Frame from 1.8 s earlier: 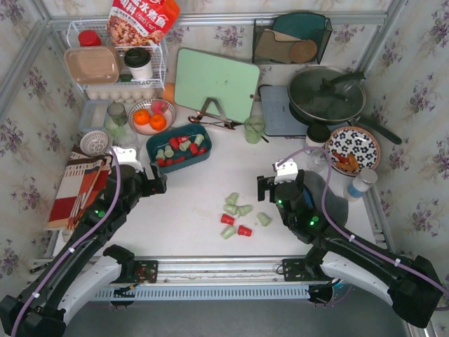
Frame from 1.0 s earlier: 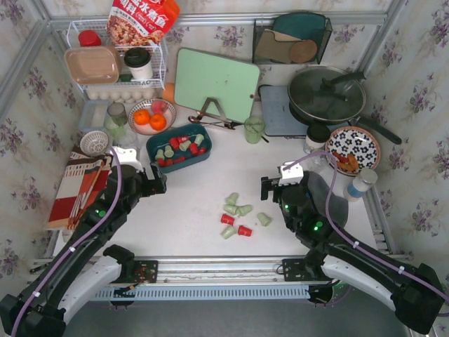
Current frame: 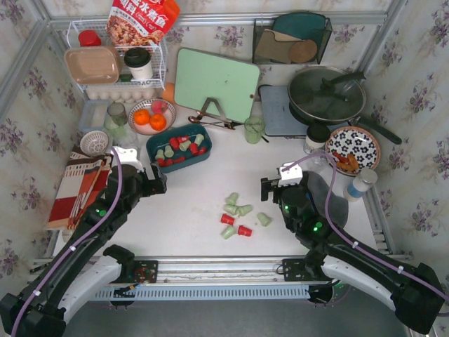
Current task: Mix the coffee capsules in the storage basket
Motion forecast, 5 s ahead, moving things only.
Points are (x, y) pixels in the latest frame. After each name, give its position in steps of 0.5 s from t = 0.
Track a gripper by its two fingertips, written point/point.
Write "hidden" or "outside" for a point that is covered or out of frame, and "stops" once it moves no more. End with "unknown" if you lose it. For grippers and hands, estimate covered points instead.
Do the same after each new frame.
robot's left gripper: (141, 179)/(166, 177) (128, 185)/(153, 180) (124, 182)/(150, 178) (115, 181)/(140, 177) (121, 166)/(144, 164) stops
robot's right gripper: (265, 180)/(291, 175) (302, 173)/(327, 180) (294, 169)/(318, 171) (294, 161)/(318, 165) stops

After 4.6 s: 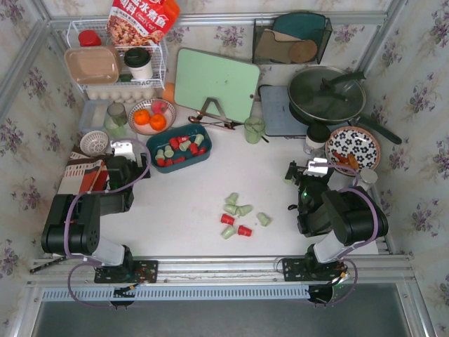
robot's left gripper: (123, 166)/(146, 164) (123, 166)/(146, 164) (123, 166)/(146, 164) (123, 166)/(146, 164) (120, 151)/(144, 148) (123, 158)/(148, 152) (123, 189)/(143, 174) (138, 199)/(159, 190) (143, 204)/(164, 197) stops
robot's right gripper: (295, 161)/(319, 164) (295, 161)/(319, 164) (295, 161)/(319, 164) (295, 157)/(320, 161) (294, 157)/(319, 161) (279, 141)/(304, 145) (277, 157)/(301, 162) (250, 187)/(271, 184) (238, 201)/(258, 194) (235, 212)/(253, 204) (238, 211)/(249, 206)

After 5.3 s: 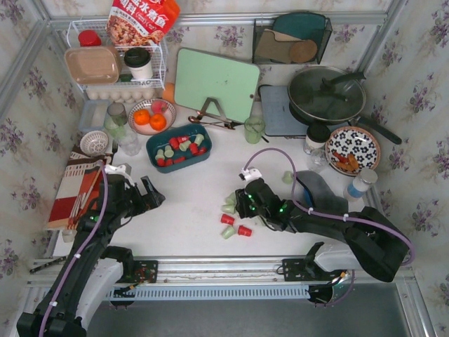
robot's left gripper: (144, 204)/(164, 197) (144, 204)/(164, 197) (146, 203)/(166, 196) (146, 202)/(166, 196) (148, 204)/(166, 197) (159, 197)/(178, 194) (199, 193)/(218, 199) (220, 205)/(237, 212) (223, 208)/(230, 211) (214, 191)/(224, 194) (179, 161)/(189, 161)
robot's right gripper: (237, 207)/(246, 203) (212, 172)/(222, 167) (180, 147)/(189, 141) (175, 148)/(194, 138) (191, 144)/(213, 135) (229, 172)/(252, 163) (244, 174)/(268, 168) (255, 169)/(280, 167) (254, 169)/(280, 167) (253, 170)/(279, 167) (250, 171)/(276, 168)

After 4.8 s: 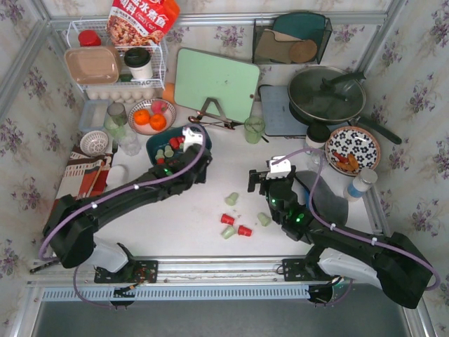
robot's left gripper: (192, 169)/(202, 171) (169, 155)/(179, 154) (170, 153)/(180, 152) (166, 153)/(181, 151) (156, 155)/(175, 152) (141, 175)/(161, 171) (120, 187)/(145, 181) (116, 189)/(141, 184) (114, 189)/(139, 184) (115, 187)/(141, 182) (118, 189)/(143, 183)
robot's right gripper: (252, 171)/(277, 168) (249, 171)/(274, 168) (248, 171)/(274, 167) (248, 171)/(273, 167) (252, 170)/(277, 167) (297, 172)/(322, 178) (308, 171)/(331, 182) (294, 163)/(318, 169) (286, 164)/(310, 165) (276, 166)/(301, 165) (242, 188)/(263, 184)

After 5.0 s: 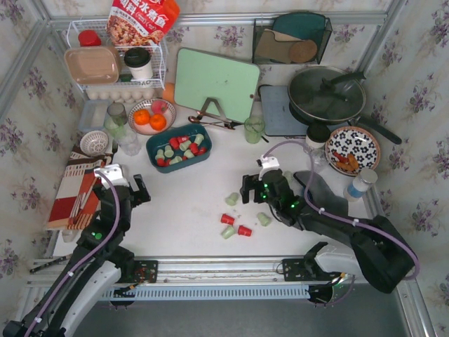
pale green coffee capsule: (232, 199) (232, 199) hidden hidden hidden (193, 148) stops
robot's left gripper: (118, 189)/(143, 183) (121, 189)/(146, 183) (122, 190)/(147, 184) (124, 190)/(149, 184) (131, 191)/(154, 185) (143, 194)/(165, 190) (168, 202)/(189, 206) (203, 206)/(223, 218) (219, 210)/(236, 223) (222, 215)/(230, 220) (220, 207)/(228, 211)
robot's right gripper: (240, 190)/(261, 185) (222, 199)/(241, 193) (226, 198)/(238, 194) (206, 170)/(217, 166) (180, 147)/(194, 139) (191, 143)/(214, 134) (231, 162)/(255, 155) (257, 179)/(282, 174) (265, 178)/(291, 176) stops

